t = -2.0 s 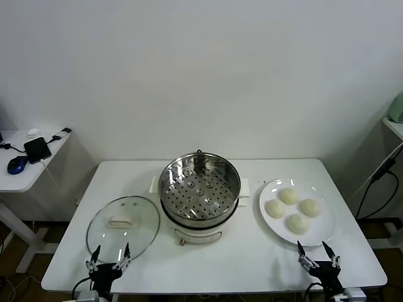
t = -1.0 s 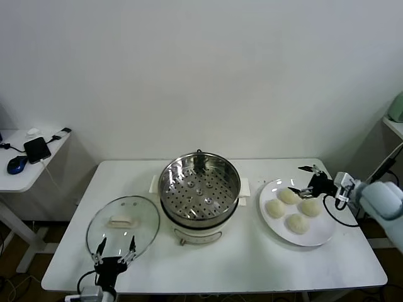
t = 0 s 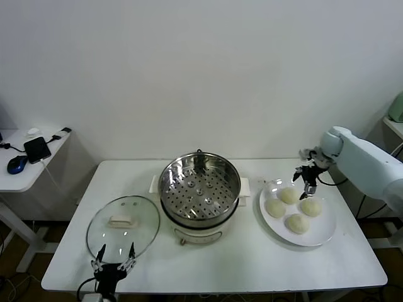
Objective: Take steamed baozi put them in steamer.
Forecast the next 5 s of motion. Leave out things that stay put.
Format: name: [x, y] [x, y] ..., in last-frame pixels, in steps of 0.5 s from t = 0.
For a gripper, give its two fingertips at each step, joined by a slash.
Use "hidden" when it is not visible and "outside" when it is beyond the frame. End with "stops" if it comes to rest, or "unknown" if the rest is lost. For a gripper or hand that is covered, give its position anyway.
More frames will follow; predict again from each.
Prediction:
white baozi: [289, 196] [289, 196] [287, 193] [275, 173] [250, 152] [227, 161] [204, 170] [197, 173] stops
robot's left gripper: [104, 244]/[131, 242] [104, 246]/[132, 244] [105, 247]/[132, 245] [109, 248]/[137, 246] [108, 248]/[136, 247] [108, 249]/[136, 247] [108, 248]/[136, 247] [111, 248]/[138, 246] [115, 247]/[143, 246] [112, 247]/[140, 246] [112, 250]/[139, 249]
robot's right gripper: [294, 184]/[300, 203] [292, 186]/[297, 203] [290, 186]/[294, 201] [270, 148]/[279, 163] [217, 149]/[233, 160] [200, 165]/[216, 171] [193, 168]/[210, 175] [199, 152]/[220, 163] [265, 147]/[278, 166] [285, 185]/[290, 205] [281, 197]/[284, 217]

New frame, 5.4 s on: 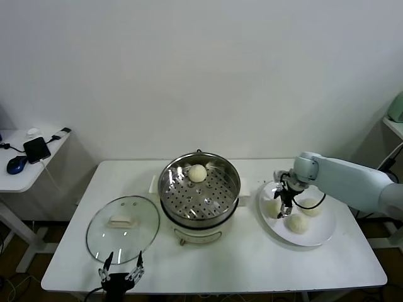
white baozi: [275, 208] [275, 190] [241, 176] [194, 168] [185, 182] [179, 190] stops
white baozi: [297, 223] [297, 223] [297, 223] [297, 223] [297, 223] [297, 223] [297, 223] [297, 223] [297, 223] [297, 222] [288, 194]
robot's left gripper: [112, 252]/[140, 250] [113, 253]/[140, 251] [115, 247]/[142, 246] [114, 248]/[142, 247] [115, 249]/[143, 248] [118, 248]/[146, 248] [119, 247]/[147, 247] [116, 248]/[145, 248] [117, 249]/[145, 249] stops
robot's right gripper: [276, 200]/[279, 218] [275, 183]/[279, 199] [225, 149]/[229, 166] [187, 172]/[189, 189] [182, 183]/[183, 201] [195, 164]/[200, 186] [274, 173]/[282, 194] [299, 204]/[307, 226] [302, 213]/[308, 234] [299, 215]/[303, 232] [285, 180]/[290, 195]

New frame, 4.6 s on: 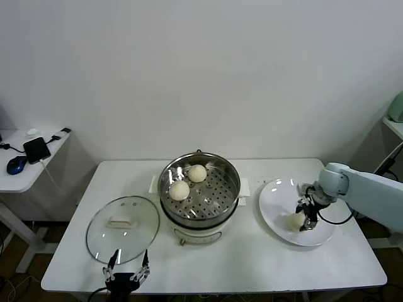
white baozi: [297, 222] [286, 187] [219, 163] [199, 199] [196, 208] stops
white baozi: hidden [310, 207] [310, 207] [310, 207] [310, 207] [310, 207] [310, 207] [310, 207] [310, 207] [306, 199] [278, 175]
robot's right gripper: [299, 214]/[303, 231] [275, 165]/[281, 180] [208, 166]/[225, 177] [191, 200]/[210, 205] [187, 204]/[210, 210] [217, 166]/[238, 180] [296, 165]/[308, 186] [315, 188]/[324, 208] [310, 198]/[317, 217] [310, 197]/[315, 214] [275, 154]/[280, 170]

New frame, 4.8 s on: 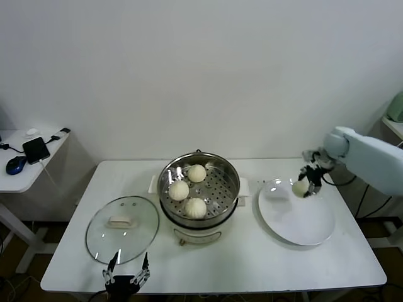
white baozi: [302, 188] [242, 154] [229, 173] [218, 188] stops
robot's left gripper: [117, 252]/[145, 252] [118, 248]/[146, 249] [116, 246]/[145, 246] [118, 245]/[146, 245] [116, 244]/[145, 244] [110, 234]/[139, 233] [105, 223]/[135, 224] [97, 221]/[128, 225] [94, 216]/[115, 227] [109, 217]/[117, 228] [112, 210]/[117, 222]
robot's right gripper: [296, 176]/[302, 191] [238, 150]/[243, 168] [220, 172]/[224, 189] [221, 182]/[224, 199] [214, 174]/[218, 195] [230, 117]/[222, 137] [287, 124]/[268, 136] [313, 182]/[292, 186] [313, 209]/[291, 211] [316, 220]/[292, 220] [317, 226]/[294, 226]

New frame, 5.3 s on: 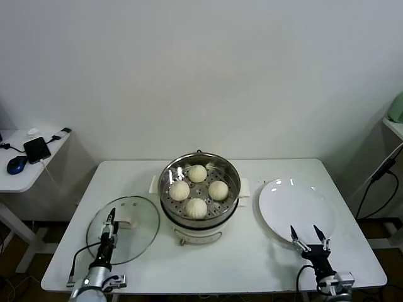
glass lid with white handle: [123, 230] [121, 230] [115, 220] [105, 202] [135, 194] [175, 188] [200, 185] stops
robot's left gripper: [113, 209]/[116, 220] [113, 212]/[114, 216] [105, 211]/[105, 212] [83, 187]/[84, 189] [123, 172]/[124, 173] [169, 165]/[170, 167] [190, 163]/[190, 165] [190, 164]/[190, 166] [190, 166]/[190, 168] [189, 163]/[193, 175] [155, 164]/[175, 179]

